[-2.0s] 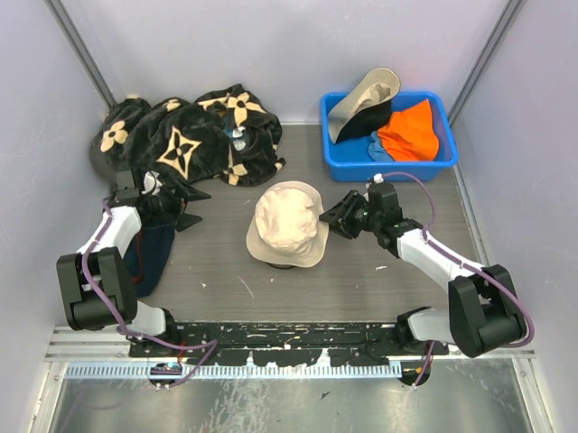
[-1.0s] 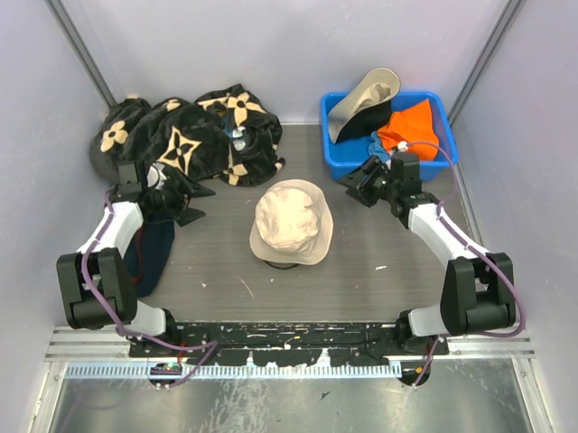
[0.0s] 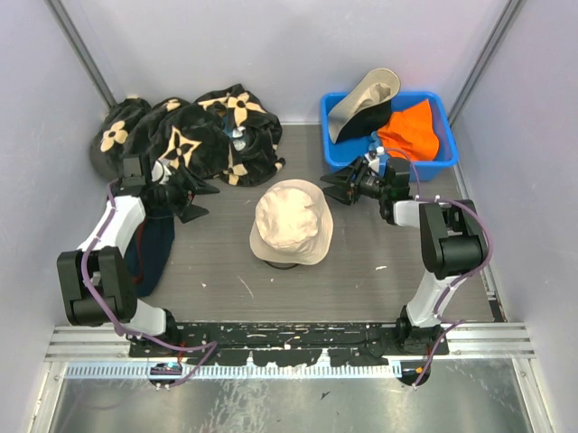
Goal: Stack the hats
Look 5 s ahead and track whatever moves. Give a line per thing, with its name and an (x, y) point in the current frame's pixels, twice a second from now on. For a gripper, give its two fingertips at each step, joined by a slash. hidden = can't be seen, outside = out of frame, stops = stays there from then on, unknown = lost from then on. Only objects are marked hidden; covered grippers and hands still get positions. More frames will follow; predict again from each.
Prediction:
robot's left gripper: (209, 210)/(218, 191) (209, 211)/(218, 192) (209, 211)/(218, 192) (209, 212)/(218, 192) (209, 212)/(218, 192) (210, 214)/(219, 195) (211, 230)/(221, 211) (211, 228)/(221, 209) (210, 225)/(221, 206) stops
robot's right gripper: (320, 179)/(322, 190) (313, 184)/(313, 188) (314, 190)/(315, 190) (317, 202)/(317, 202) (316, 197)/(321, 209) (328, 183)/(339, 191) (378, 131)/(393, 142) (387, 141)/(399, 151) (390, 126)/(397, 138) (392, 131)/(396, 143) (398, 130)/(399, 133)

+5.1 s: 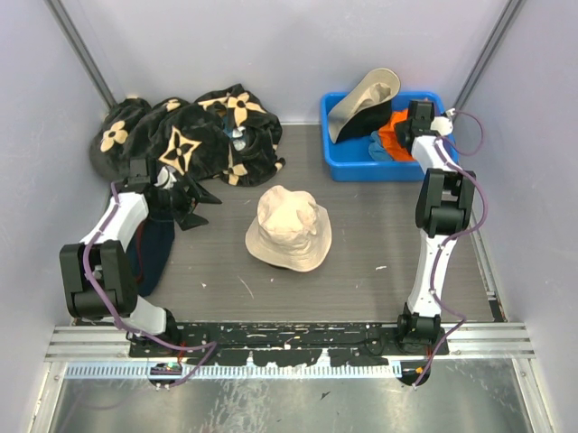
orange bucket hat: (406, 134) (410, 131) (408, 125) (397, 109) (353, 115) (293, 134) (289, 170) (289, 183) (284, 200) (286, 193) (283, 177)
robot's left gripper: (208, 220)/(220, 202) (209, 220)/(220, 201) (211, 215)/(222, 197) (214, 207)/(223, 189) (220, 207)/(229, 189) (220, 206)/(229, 188) (222, 207)/(231, 189) stops
robot's right gripper: (399, 131)/(399, 131) (402, 131)/(402, 131) (418, 95)/(418, 95) (408, 74)/(408, 74) (355, 57)/(355, 57) (286, 88)/(286, 88) (284, 130)/(284, 130) (285, 149)/(285, 149) (287, 168)/(287, 168) (286, 162)/(286, 162) (279, 137)/(279, 137)

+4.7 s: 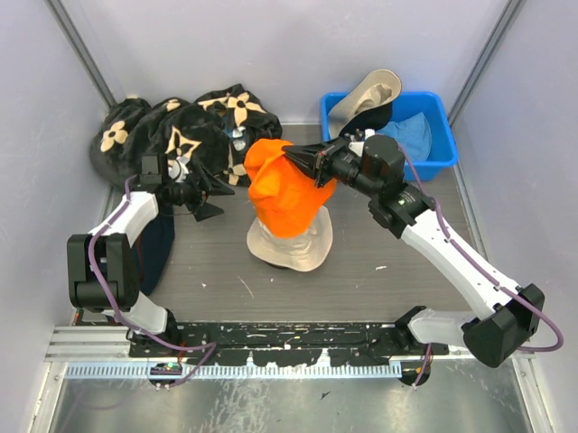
orange bucket hat: (287, 188) (278, 175) (278, 196) (290, 219) (291, 222) stops
robot's right gripper: (283, 150)/(283, 150) (272, 136)/(272, 136) (271, 161)/(271, 161) (289, 189)/(289, 189) (306, 184)/(305, 198) (331, 186)/(334, 203) (335, 221)/(340, 234) (333, 220)/(334, 232) (333, 209)/(331, 220) (331, 206)/(330, 213) (321, 214)/(321, 214)

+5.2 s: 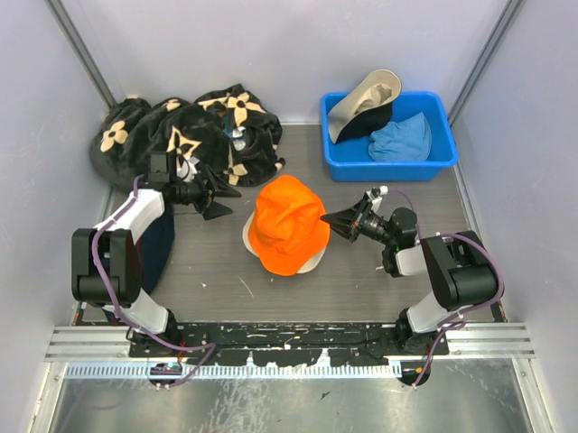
robot's left gripper: (233, 210)/(241, 195) (243, 202)/(246, 192) (253, 212)/(256, 200) (257, 213)/(256, 203) (255, 206)/(252, 197) (257, 206)/(257, 206) (250, 216)/(250, 216) (247, 225)/(247, 225) (247, 223)/(247, 223) (242, 218)/(243, 207) (236, 227)/(238, 215)
robot's right gripper: (321, 218)/(321, 218) (320, 221)/(320, 221) (320, 217)/(320, 217) (320, 217)/(320, 217) (320, 216)/(320, 217) (319, 215)/(319, 216) (319, 218)/(319, 219) (322, 219)/(322, 219) (322, 224)/(322, 225) (324, 224)/(328, 231) (327, 229)/(331, 238)

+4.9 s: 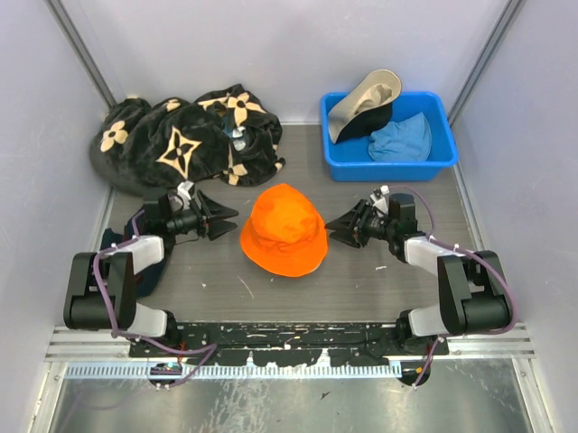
robot's left gripper: (237, 224)/(238, 212) (234, 240)/(236, 227) (238, 248)/(240, 235) (247, 250)/(249, 237) (249, 241)/(250, 240) (251, 238)/(251, 237) (252, 237)/(252, 237) (253, 237)/(253, 237) (251, 239)/(253, 233) (225, 227)/(229, 214) (217, 209)/(223, 195)
robot's right gripper: (327, 226)/(330, 234) (329, 236)/(331, 246) (329, 231)/(329, 241) (329, 231)/(329, 241) (329, 231)/(329, 241) (328, 223)/(328, 233) (326, 207)/(325, 210) (324, 218)/(324, 218) (324, 217)/(324, 220) (330, 205)/(334, 213) (361, 118)/(380, 130)

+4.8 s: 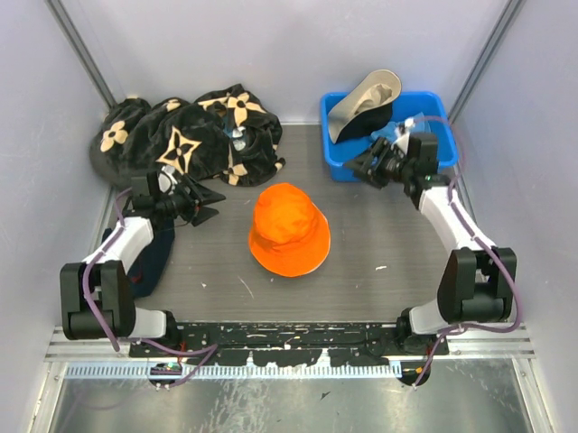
light blue hat: (401, 140) (401, 140) (401, 140) (401, 140) (400, 139) (398, 137) (399, 108) (354, 110) (308, 112) (296, 103) (294, 112)
robot's left gripper: (218, 211)/(224, 197) (217, 209)/(224, 195) (217, 213)/(224, 198) (215, 214)/(223, 200) (214, 216)/(221, 202) (213, 217)/(221, 203) (212, 192)/(218, 177) (223, 159)/(221, 140) (254, 157)/(247, 135) (256, 151)/(243, 128) (273, 153)/(261, 133)
robot's right gripper: (345, 165)/(354, 174) (377, 107)/(401, 117) (378, 128)/(402, 134) (373, 139)/(396, 144) (376, 151)/(380, 152) (392, 131)/(393, 131) (404, 87)/(404, 87) (357, 100)/(357, 100) (304, 101)/(304, 101) (298, 89)/(298, 89) (294, 96)/(294, 96)

